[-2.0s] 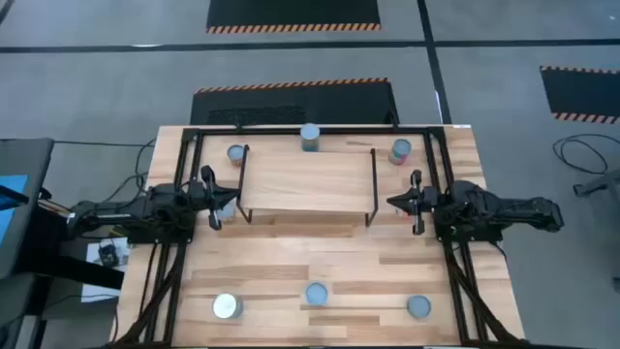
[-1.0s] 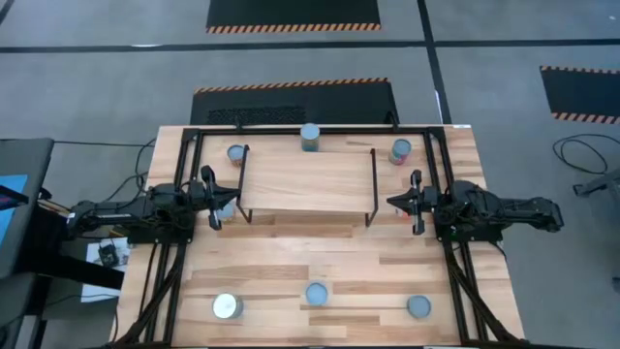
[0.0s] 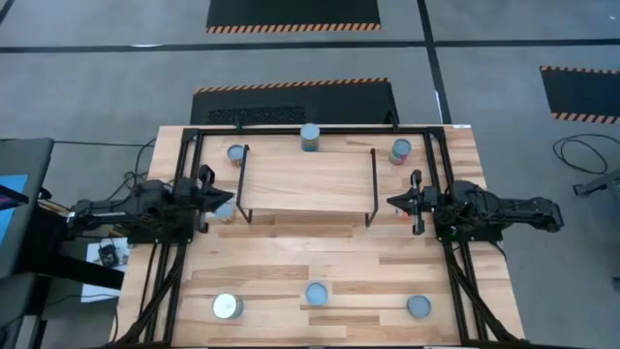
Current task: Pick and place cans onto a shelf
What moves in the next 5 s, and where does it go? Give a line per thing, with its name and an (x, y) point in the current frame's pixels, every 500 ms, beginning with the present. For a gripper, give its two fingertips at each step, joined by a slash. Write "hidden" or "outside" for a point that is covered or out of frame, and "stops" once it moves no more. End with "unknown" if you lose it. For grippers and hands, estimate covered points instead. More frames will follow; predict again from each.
blue and yellow can with silver lid: (228, 306) (228, 306) (228, 306) (228, 306) hidden hidden hidden (265, 279) (291, 237) (319, 195) (341, 167)
robot's left gripper: (234, 195)/(234, 195) (239, 208)/(239, 208) (234, 237)/(234, 237) (235, 279)/(235, 282) (228, 291)/(229, 299) (231, 288)/(231, 296) (234, 297)/(234, 298) (254, 278)/(254, 278) (290, 229)/(290, 229) (314, 169)/(314, 169) (341, 164)/(341, 164)

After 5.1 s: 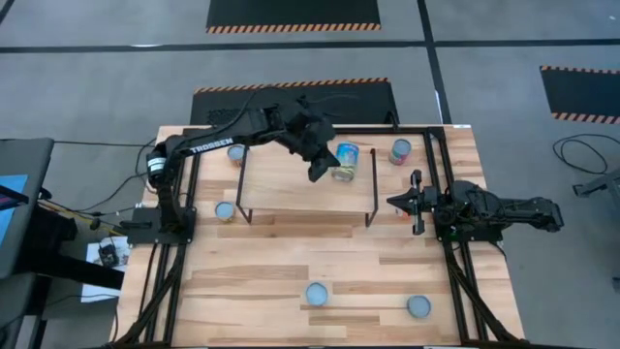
blue and yellow can with silver lid: (345, 162) (350, 163) (355, 164) (357, 165) (357, 165) (356, 166) (349, 164) (331, 174) (313, 192) (302, 214) (299, 245)
robot's left gripper: (338, 166)/(338, 166) (339, 179)/(339, 179) (333, 171)/(333, 171) (325, 166)/(325, 166) (319, 158)/(319, 158) (313, 158)/(313, 158) (312, 161)/(312, 161) (312, 163)/(312, 163) (302, 178)/(302, 178) (300, 181)/(300, 181) (296, 182)/(296, 182)
robot's right gripper: (387, 202)/(387, 199) (387, 202)/(387, 199) (387, 202)/(387, 199) (399, 185)/(399, 183) (369, 175)/(371, 171) (356, 177)/(364, 165) (350, 175)/(356, 165) (351, 172)/(351, 171) (340, 195)/(340, 194) (329, 200)/(329, 199) (323, 207)/(323, 205)

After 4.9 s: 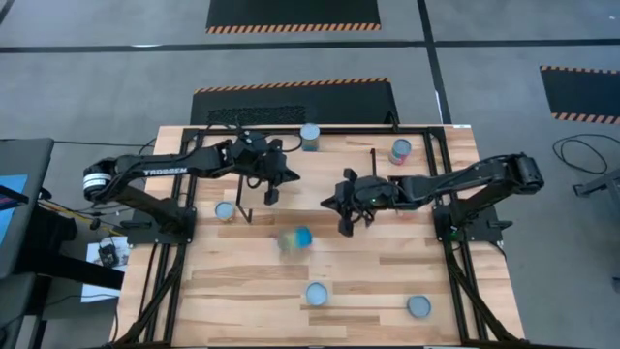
blue and yellow can with silver lid: (294, 239) (319, 268) (330, 269) (328, 267) (325, 265) (322, 260) (319, 252) (315, 245) (312, 208) (309, 190) (311, 189)
small can with blue-grey lid: (317, 294) (320, 299) (320, 299) (320, 299) (320, 299) (320, 301) (321, 304) (321, 308) stops
robot's left gripper: (299, 179)/(299, 179) (286, 219)/(286, 219) (289, 255)/(289, 256) (307, 258)/(305, 266) (311, 261)/(310, 269) (310, 267)/(310, 269) (311, 272)/(311, 272) (304, 245)/(304, 245) (306, 188)/(306, 188) (309, 173)/(309, 173) (313, 168)/(313, 170)
robot's right gripper: (321, 206)/(321, 204) (330, 226)/(330, 225) (351, 259)/(351, 258) (352, 262)/(352, 261) (345, 264)/(345, 263) (338, 268)/(339, 267) (338, 269)/(339, 268) (343, 266)/(343, 265) stops

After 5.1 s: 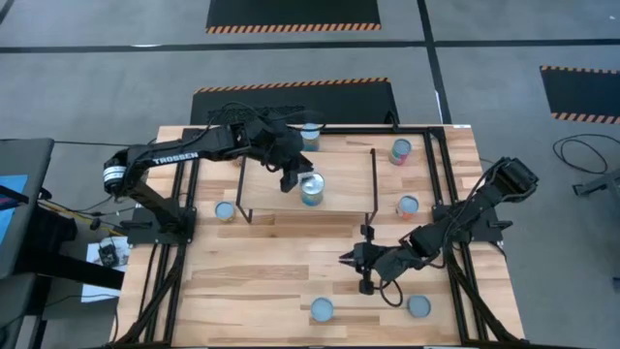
blue and yellow can with silver lid: (312, 189) (312, 189) (312, 189) (312, 189) (312, 189) (312, 189) (319, 182) (337, 165) (356, 148) (356, 152) (356, 155)
robot's left gripper: (312, 166)/(312, 170) (284, 168)/(284, 171) (279, 182)/(279, 183) (289, 181)/(289, 181) (292, 184)/(292, 184) (295, 185)/(295, 185) (300, 185)/(300, 185) (290, 176)/(290, 176) stops
robot's right gripper: (339, 263)/(339, 258) (326, 236)/(333, 214) (326, 203)/(336, 184) (323, 208)/(330, 190) (317, 204)/(326, 181) (308, 196)/(318, 173) (307, 189)/(315, 170) (326, 166)/(339, 148) (346, 147)/(364, 137) (349, 150)/(367, 141) (344, 154)/(365, 142)

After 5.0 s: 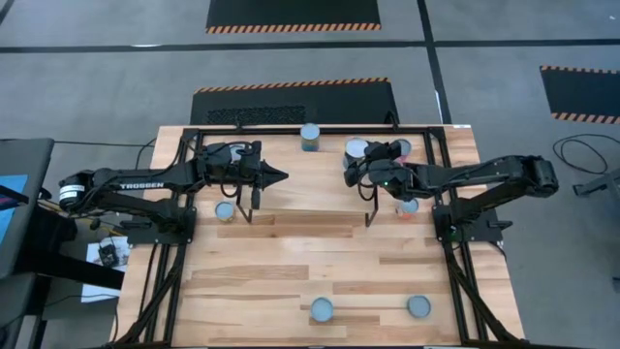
green and pink can: (400, 151) (400, 151) (400, 151) (400, 151) (400, 151) hidden hidden hidden hidden (383, 94) (335, 119)
robot's left gripper: (288, 176)/(288, 176) (288, 176)/(288, 176) (288, 176)/(288, 176) (288, 176)/(288, 176) (283, 176)/(283, 176) (267, 156)/(267, 156) (257, 143)/(257, 143) stops
robot's right gripper: (344, 154)/(365, 142) (342, 157)/(363, 143) (344, 156)/(365, 137) (367, 171)/(382, 153) (401, 164)/(402, 163) (398, 146)/(398, 146) (394, 152)/(398, 149) (392, 153)/(398, 148) (395, 139)/(395, 139) (383, 95)/(384, 95) (317, 134)/(317, 133)

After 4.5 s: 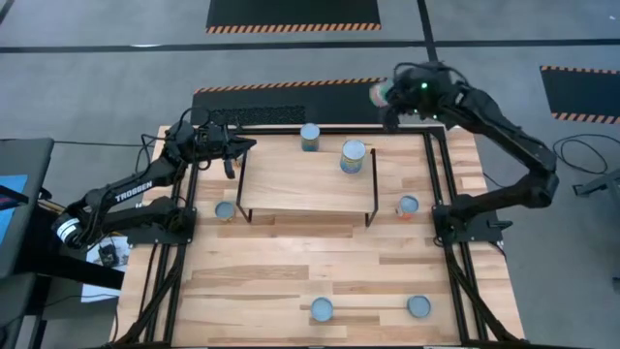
green and pink can: (383, 94) (335, 119) (287, 143) (277, 152) (273, 156) (273, 156) (273, 157) (272, 158) stops
robot's right gripper: (383, 95)/(384, 95) (317, 134)/(317, 133) (287, 151)/(287, 150) (276, 160)/(276, 160) (276, 162)/(276, 161) (273, 162)/(273, 158) (273, 163)/(273, 154) (289, 157)/(289, 156) (281, 160)/(281, 159) (280, 162)/(280, 162) (280, 174)/(280, 174)

